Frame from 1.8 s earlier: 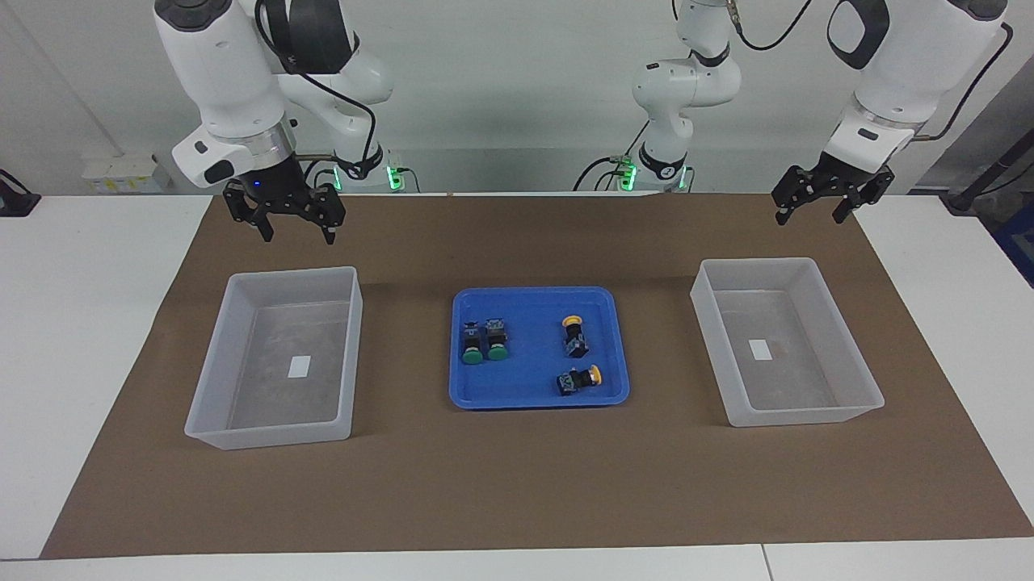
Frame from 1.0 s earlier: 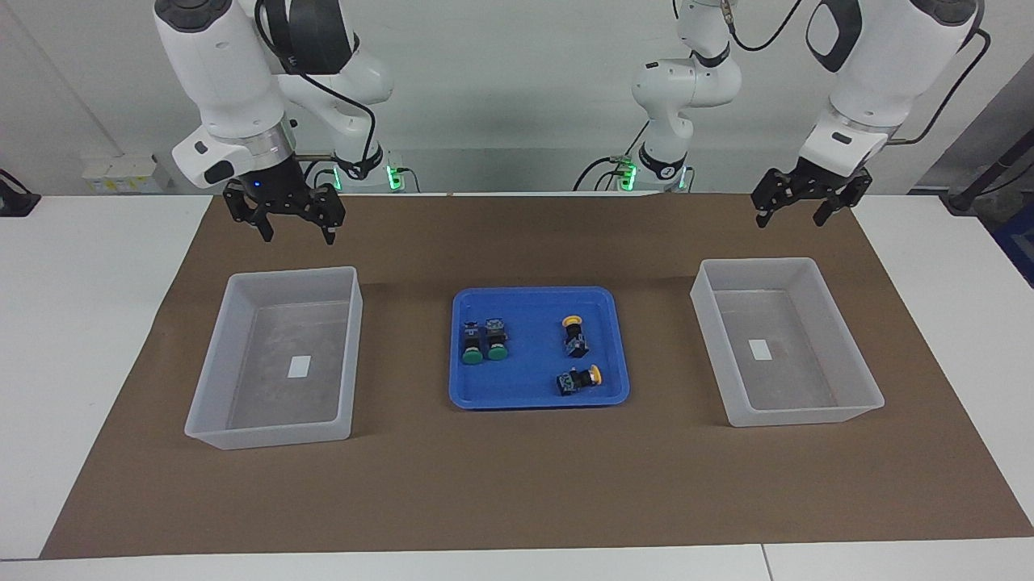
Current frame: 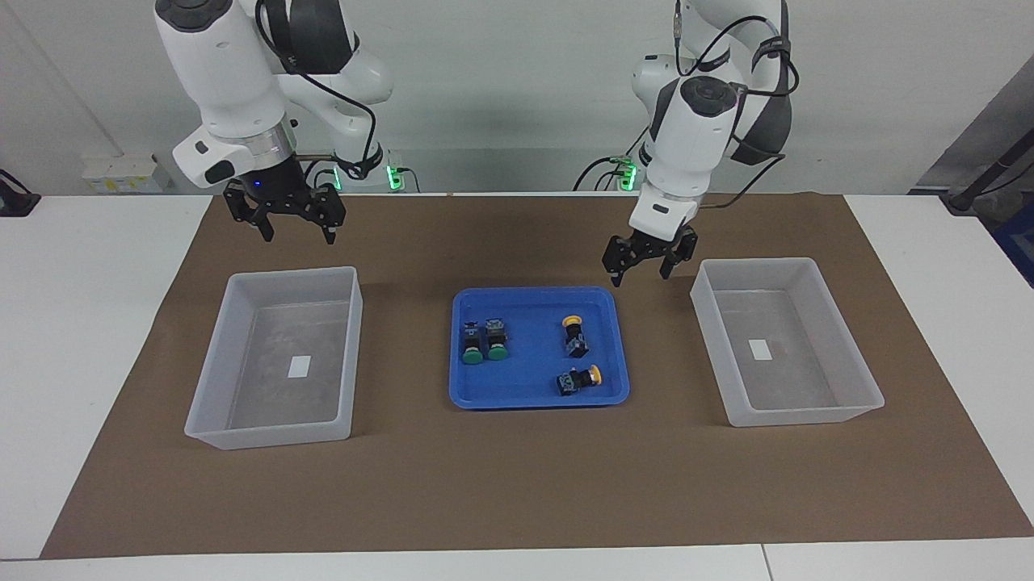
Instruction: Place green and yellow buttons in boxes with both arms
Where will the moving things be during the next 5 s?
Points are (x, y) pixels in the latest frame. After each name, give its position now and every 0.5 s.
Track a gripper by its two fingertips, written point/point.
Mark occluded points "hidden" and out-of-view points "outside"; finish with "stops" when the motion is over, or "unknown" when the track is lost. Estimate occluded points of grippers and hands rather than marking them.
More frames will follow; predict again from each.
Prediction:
yellow push button: (574, 336) (574, 336) (574, 336) (574, 336) (574, 336) (575, 337) (585, 336) (635, 332) (713, 331) (763, 331) (754, 334)
robot's left gripper: (617, 286)/(661, 279) (593, 311)/(635, 305) (562, 328)/(603, 324) (554, 338)/(594, 335) (558, 341)/(589, 338) (564, 342)/(579, 341) (568, 343)/(582, 342) (620, 337)/(634, 333) (713, 332)/(727, 327) (758, 331)/(773, 329) (741, 337)/(756, 334)
robot's right gripper: (271, 237)/(328, 240) (271, 237)/(328, 240) (272, 236)/(329, 239) (272, 236)/(329, 239) (270, 237)/(327, 240) (290, 256)/(346, 258) (370, 292)/(421, 293) (422, 320)/(469, 321) (437, 332)/(472, 331) (454, 338)/(484, 336) (460, 340)/(475, 339)

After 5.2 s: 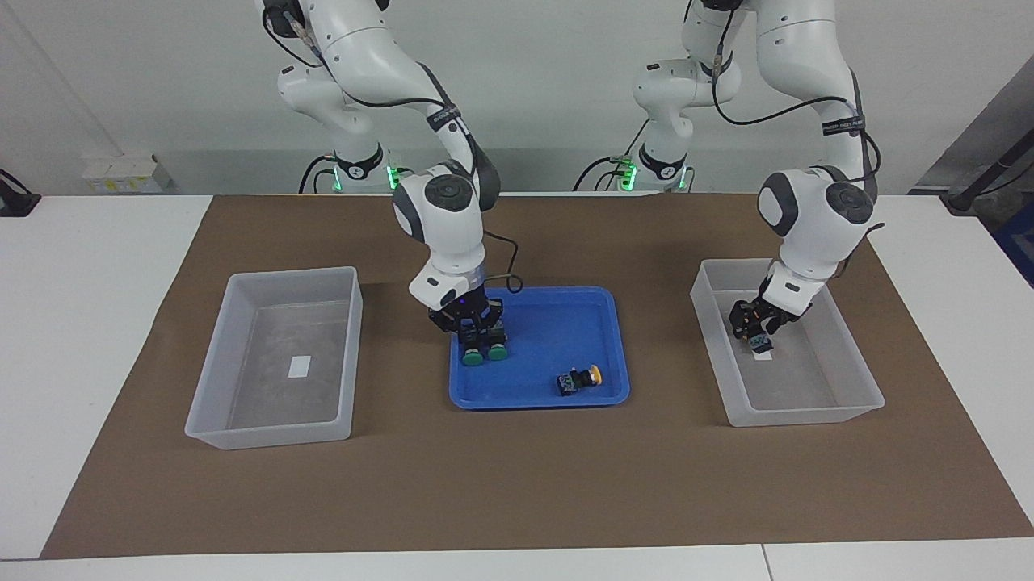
green push button: (472, 344) (459, 339) (326, 353) (278, 375) (269, 396) stops
robot's left gripper: (740, 336)/(767, 332) (760, 325)/(795, 320) (697, 330)/(726, 314) (654, 351)/(665, 324) (614, 354)/(616, 326) (590, 365)/(587, 337) (590, 378)/(583, 350) (585, 387)/(577, 360) (581, 389)/(573, 364) (580, 388)/(575, 373) (579, 386)/(576, 373)
robot's right gripper: (462, 341)/(477, 340) (448, 335)/(464, 334) (315, 342)/(334, 343) (255, 368)/(273, 369) (257, 390)/(280, 391) (242, 364)/(295, 365) (316, 333)/(367, 338) (321, 336)/(372, 341) (355, 333)/(408, 336) (429, 345)/(478, 346) (474, 341)/(520, 338)

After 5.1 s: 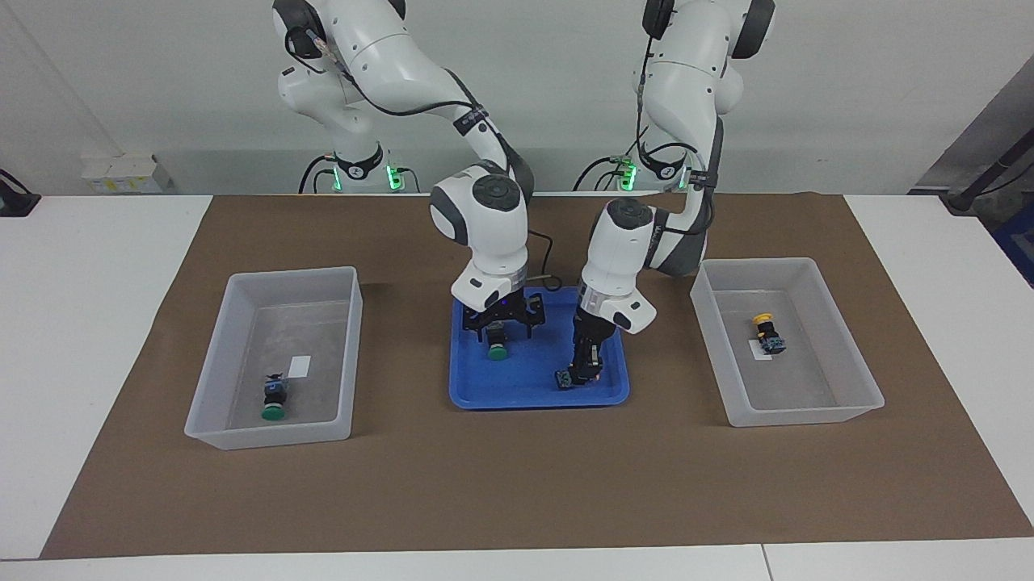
green push button: (496, 339) (496, 339) (472, 337) (355, 328) (308, 328) (289, 354) (298, 377) (305, 386) stops
yellow push button: (578, 374) (599, 368) (673, 348) (745, 338) (791, 328) (789, 326) (775, 325) (751, 354) stops
robot's left gripper: (580, 384)/(577, 371) (600, 377)/(599, 363) (678, 356)/(679, 341) (746, 344)/(753, 332) (790, 333)/(803, 325) (787, 328)/(802, 325) (771, 327)/(786, 324) (764, 321)/(792, 317) (765, 288)/(796, 286) (771, 225)/(807, 225) (769, 199)/(806, 201)
robot's right gripper: (481, 340)/(526, 336) (482, 341)/(510, 338) (462, 338)/(481, 339) (348, 325)/(371, 327) (301, 324)/(325, 324) (281, 353)/(304, 349) (291, 380)/(313, 374) (285, 388)/(324, 377) (264, 351)/(317, 350) (263, 285)/(316, 287) (293, 262)/(346, 264)

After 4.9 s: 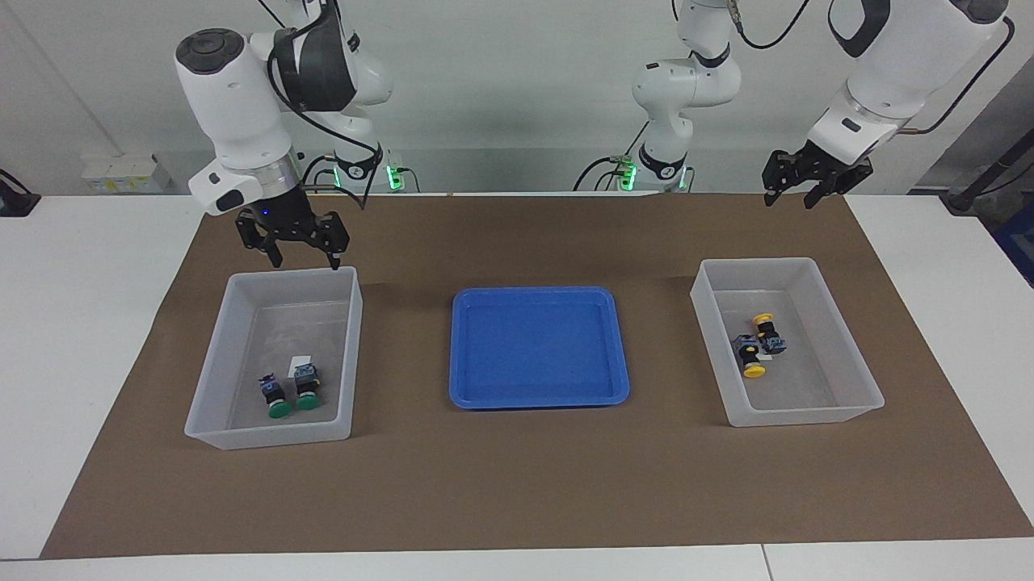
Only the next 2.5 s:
robot's left gripper: (771, 201)/(808, 203) (766, 200)/(809, 203) (784, 196)/(837, 199) (789, 210)/(848, 212) (785, 214)/(842, 216) (781, 216)/(838, 219)

